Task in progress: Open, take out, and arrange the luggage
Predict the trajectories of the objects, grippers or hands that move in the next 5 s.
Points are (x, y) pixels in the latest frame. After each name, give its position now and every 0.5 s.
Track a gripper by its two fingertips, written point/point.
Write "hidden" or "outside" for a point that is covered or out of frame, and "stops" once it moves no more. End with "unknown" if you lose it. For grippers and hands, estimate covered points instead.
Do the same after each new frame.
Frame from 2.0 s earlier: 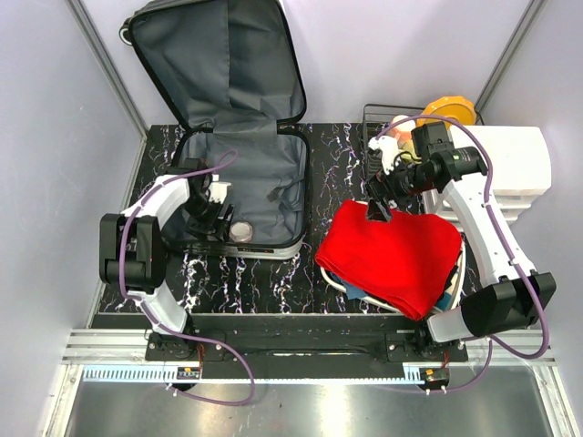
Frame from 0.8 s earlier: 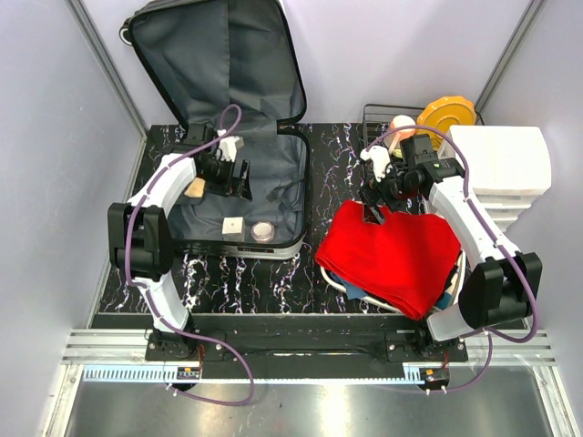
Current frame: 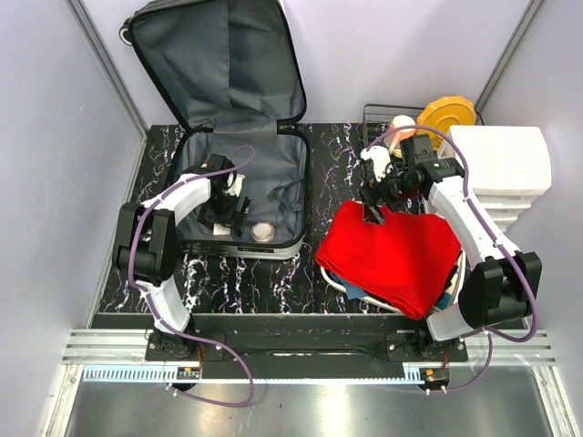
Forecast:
small white box: (222, 226) (240, 199) (278, 145) (298, 144) (304, 152) (307, 151) (382, 125) (455, 114) (473, 128) (471, 136) (471, 147)
robot's left gripper: (215, 229)/(240, 235) (229, 214)/(243, 217) (275, 130)/(282, 134) (297, 142)/(302, 145) (302, 152)/(307, 156) (301, 147)/(309, 152) (268, 115)/(282, 118) (276, 121)/(289, 123) (261, 135)/(276, 135) (249, 140)/(267, 141) (241, 183)/(257, 192)
robot's right gripper: (365, 219)/(383, 201) (360, 205)/(378, 186) (332, 155)/(348, 128) (307, 173)/(312, 136) (307, 167)/(310, 134) (308, 162)/(311, 139) (369, 140)/(383, 125) (466, 121)/(489, 118) (472, 135)/(492, 136) (465, 136)/(486, 138) (461, 126)/(489, 129)

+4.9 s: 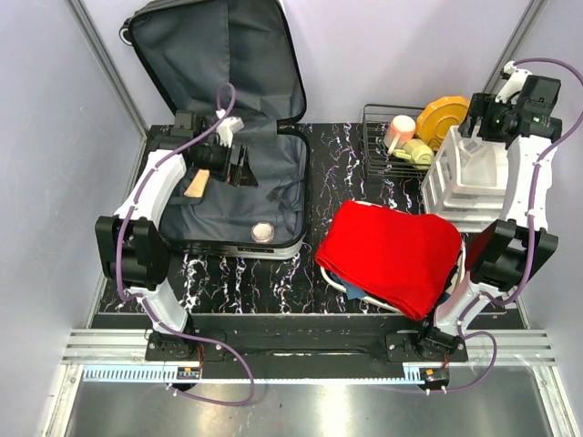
round pink jar: (263, 232) (263, 232) hidden (257, 227) (266, 169) (276, 166) (287, 164) (291, 162) (296, 156) hidden hidden
robot's left gripper: (240, 178)/(258, 185) (253, 220)/(266, 236) (254, 229)/(268, 245) (252, 223)/(265, 235) (259, 166)/(272, 177) (279, 158)/(292, 174) (284, 155)/(297, 171) (284, 152)/(297, 168) (281, 147)/(299, 167) (256, 133)/(277, 149) (279, 135)/(296, 147)
robot's right gripper: (460, 130)/(489, 132) (452, 112)/(482, 115) (439, 115)/(468, 118) (435, 117)/(464, 120) (364, 135)/(385, 122) (303, 145)/(317, 142) (287, 156)/(296, 153) (285, 154)/(293, 152) (289, 154)/(292, 153) (351, 129)/(356, 125) (470, 162)/(478, 153)

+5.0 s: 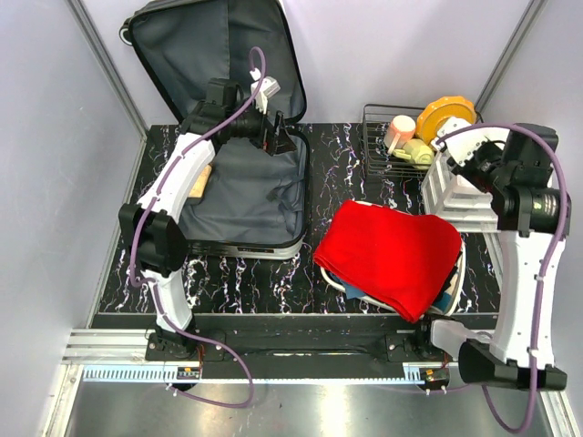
beige cosmetic tube: (199, 180) (199, 180) (199, 180) (199, 180) (199, 180) (199, 180) (205, 184) (222, 168) (255, 171) (277, 174) (279, 177)
robot's left gripper: (280, 136)/(297, 147) (280, 144)/(296, 154) (274, 146)/(292, 155) (270, 145)/(289, 154) (219, 155)/(243, 158) (196, 173)/(219, 180) (205, 179)/(215, 183) (227, 143)/(232, 145) (281, 141)/(283, 140) (283, 170)/(285, 169) (283, 174)/(285, 172)
robot's right gripper: (473, 164)/(481, 155) (485, 170)/(491, 162) (475, 172)/(479, 164) (467, 180)/(483, 152) (449, 160)/(472, 133) (400, 153)/(421, 133) (395, 152)/(416, 132) (387, 148)/(406, 128) (312, 192)/(308, 161) (292, 192)/(282, 172) (273, 191)/(268, 184)

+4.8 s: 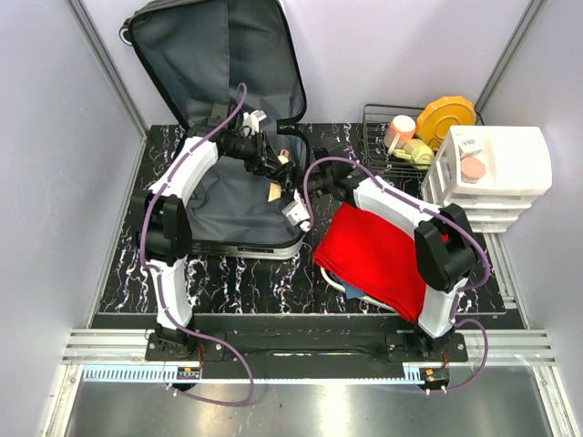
beige cosmetic tube: (278, 177) (281, 178) (379, 101) (569, 86) (549, 93) (513, 112) (513, 122) stops
robot's left gripper: (284, 174)/(286, 172) (269, 174)/(285, 162) (233, 123)/(252, 119) (260, 120)/(277, 122) (259, 133)/(275, 133) (250, 134)/(266, 131) (249, 138)/(265, 135) (245, 142)/(262, 140) (229, 147)/(250, 147) (202, 161)/(228, 163) unknown
robot's right gripper: (275, 191)/(266, 179) (273, 187)/(273, 187) (376, 67)/(376, 67) outside (558, 79)/(558, 79) (521, 102)/(521, 102) (512, 105)/(528, 111) (523, 79)/(549, 85) (493, 86)/(524, 91) (395, 130)/(421, 128) unknown

